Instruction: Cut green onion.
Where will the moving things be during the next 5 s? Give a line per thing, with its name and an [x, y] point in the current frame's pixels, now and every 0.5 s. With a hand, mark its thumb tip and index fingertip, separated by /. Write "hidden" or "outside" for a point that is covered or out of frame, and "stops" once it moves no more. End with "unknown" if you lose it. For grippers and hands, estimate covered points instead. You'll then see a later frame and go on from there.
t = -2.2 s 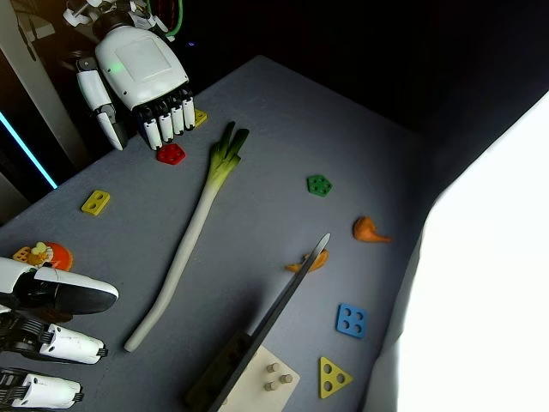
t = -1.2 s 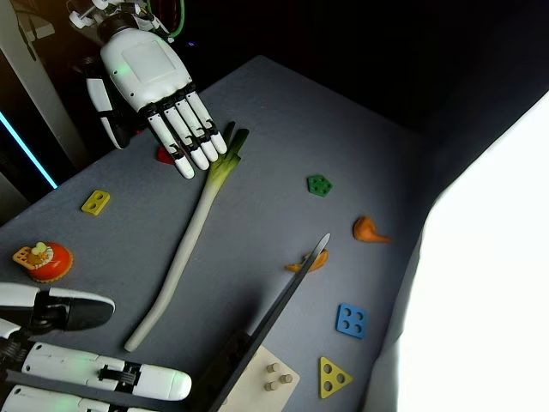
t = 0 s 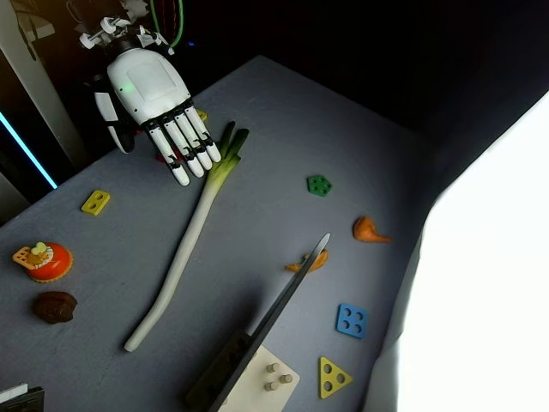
large kitchen knife: [252, 348] [252, 348] [252, 348] [252, 348] [252, 348] [246, 348] [230, 341] [229, 345] [209, 337] [182, 326] [148, 281]
wooden peg board: [244, 389] [244, 389] [244, 389] [244, 389] [244, 389] [236, 384] [223, 373] [228, 379] [231, 382] stops
left robot hand: outside outside outside outside outside outside outside outside outside [56, 408]/[99, 410] [22, 356]/[50, 403]
right robot hand: [127, 152]/[185, 185] [129, 154]/[182, 186] [121, 151]/[177, 184] [130, 156]/[189, 185] [136, 161]/[195, 187] [135, 165]/[194, 191] [146, 168]/[204, 190] [157, 168]/[215, 187] [160, 167]/[217, 185] [161, 167]/[218, 183] [154, 171]/[210, 185]

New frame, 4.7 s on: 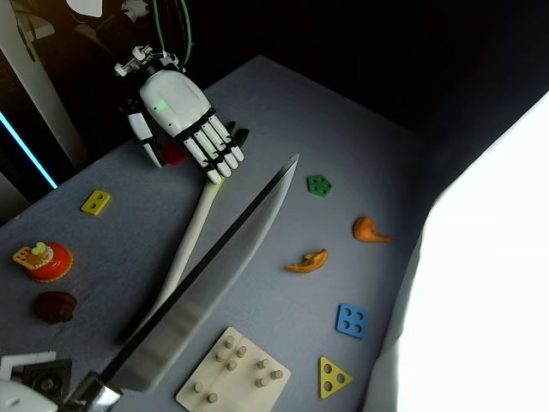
large kitchen knife: [172, 322] [133, 253] [137, 252] [137, 255] [137, 259] [137, 262] [128, 273] [119, 283] [138, 300] [174, 321] [217, 337]
left robot hand: [56, 408]/[99, 410] [0, 322]/[17, 397] [13, 283]/[53, 349] [27, 281]/[68, 343] [42, 279]/[83, 337] [57, 276]/[98, 331] [33, 295]/[69, 355] [9, 314]/[40, 379] outside outside outside
right robot hand: [161, 167]/[218, 183] [148, 173]/[204, 187] [147, 173]/[207, 188] [149, 172]/[207, 188] [151, 170]/[207, 188] [153, 168]/[207, 188] [152, 169]/[207, 188] [151, 170]/[207, 188] [152, 169]/[207, 188] [153, 169]/[208, 189] [158, 169]/[212, 191]

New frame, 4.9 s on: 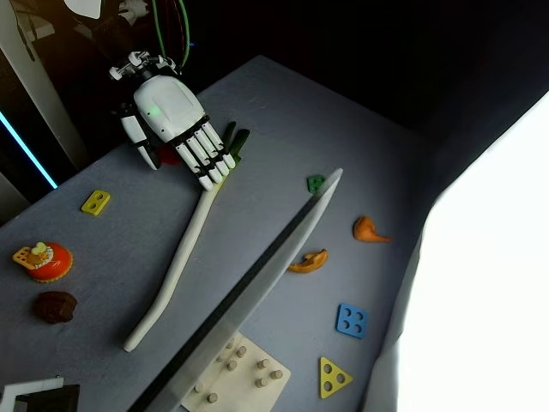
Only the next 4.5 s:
large kitchen knife: [214, 336] [227, 341] [233, 344] [234, 348] stops
right robot hand: [157, 168]/[210, 190] [162, 170]/[217, 195] [162, 170]/[219, 200] [154, 168]/[211, 200] [155, 167]/[211, 200] [158, 167]/[214, 200] [157, 166]/[213, 200] [152, 165]/[209, 200] [147, 168]/[206, 202] [143, 170]/[203, 204]

